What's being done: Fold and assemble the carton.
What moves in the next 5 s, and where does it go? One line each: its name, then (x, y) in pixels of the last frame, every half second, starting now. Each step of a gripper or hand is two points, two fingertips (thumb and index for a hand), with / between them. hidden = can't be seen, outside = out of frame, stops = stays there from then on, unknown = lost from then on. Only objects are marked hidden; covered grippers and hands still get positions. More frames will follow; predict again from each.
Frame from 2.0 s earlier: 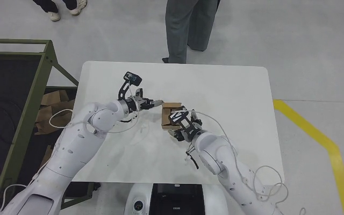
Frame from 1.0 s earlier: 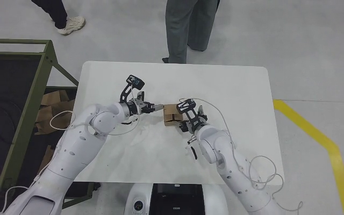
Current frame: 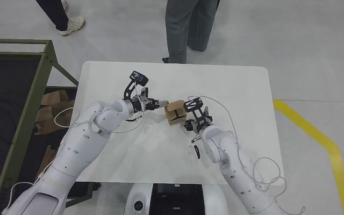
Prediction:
robot's left gripper: (147, 92)/(168, 104) (150, 92)/(171, 104) (152, 94)/(172, 105) (153, 95)/(174, 106) (154, 96)/(174, 107) (154, 97)/(174, 108) stops
robot's right gripper: (178, 122)/(205, 111) (181, 120)/(209, 111) (178, 118)/(205, 109) (181, 118)/(209, 108) (177, 118)/(205, 108) (176, 118)/(203, 108) (175, 118)/(203, 108) (175, 119)/(202, 109) (174, 119)/(202, 109) (176, 116)/(203, 107) (175, 113)/(203, 106)

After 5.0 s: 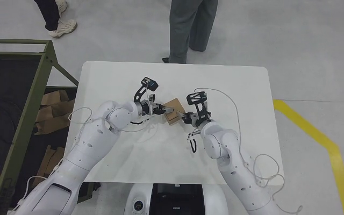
robot's left gripper: (154, 99)/(174, 110) (154, 99)/(174, 110) (153, 96)/(173, 107) (152, 99)/(169, 116) (150, 101)/(168, 119) (155, 105)/(171, 126) (157, 104)/(175, 126) (160, 102)/(176, 124) (163, 102)/(179, 124) (164, 103)/(179, 124) (168, 105)/(178, 119)
robot's right gripper: (175, 113)/(203, 106) (174, 115)/(202, 107) (175, 115)/(202, 107) (180, 113)/(208, 107) (182, 115)/(210, 108) stops

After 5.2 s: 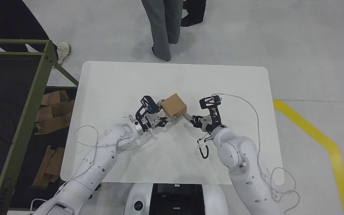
brown cardboard carton: (174, 106) (174, 106) (175, 105) (176, 104) (188, 93) (197, 92) (193, 88) (193, 90) (194, 96) (194, 104) (175, 82)
robot's left gripper: (165, 102)/(176, 116) (160, 97)/(171, 111) (166, 99)/(176, 115) (167, 100)/(177, 116) (177, 86)/(186, 102) (192, 84)/(195, 104) (185, 78)/(184, 100) (182, 76)/(183, 106) (182, 80)/(195, 120) (181, 86)/(196, 125) (165, 70)/(179, 100)
robot's right gripper: (182, 115)/(210, 108) (182, 116)/(210, 108) (202, 114)/(231, 109) stops

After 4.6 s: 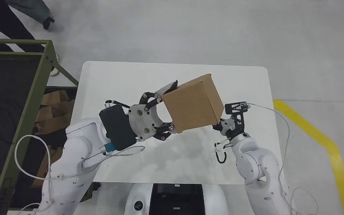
brown cardboard carton: (193, 103) (170, 76) (163, 92) (162, 96) (161, 101) (163, 108) (165, 115) (167, 121) stops
dark smartphone: hidden hidden hidden hidden hidden hidden hidden (319, 62) (276, 47) (246, 37) (212, 40)
human hand: outside outside outside outside outside outside outside (325, 56)/(311, 71) (280, 40)/(267, 56) (247, 27)/(239, 46) (207, 35)/(207, 48)
robot's left gripper: (179, 84)/(195, 123) (159, 67)/(173, 94) (155, 84)/(164, 104) (155, 86)/(165, 106) (156, 93)/(162, 112) (159, 106)/(162, 124) (161, 112)/(163, 129) (162, 112)/(164, 130) (160, 108)/(163, 136) (158, 104)/(162, 134) (144, 96)/(154, 128)
robot's right gripper: (202, 114)/(231, 109) (202, 114)/(231, 109) (202, 114)/(231, 109) (202, 114)/(231, 109) (202, 114)/(231, 109) (202, 114)/(231, 109) (202, 114)/(231, 109) (202, 114)/(231, 109) (202, 114)/(231, 109) (202, 114)/(231, 109) (209, 106)/(239, 104)

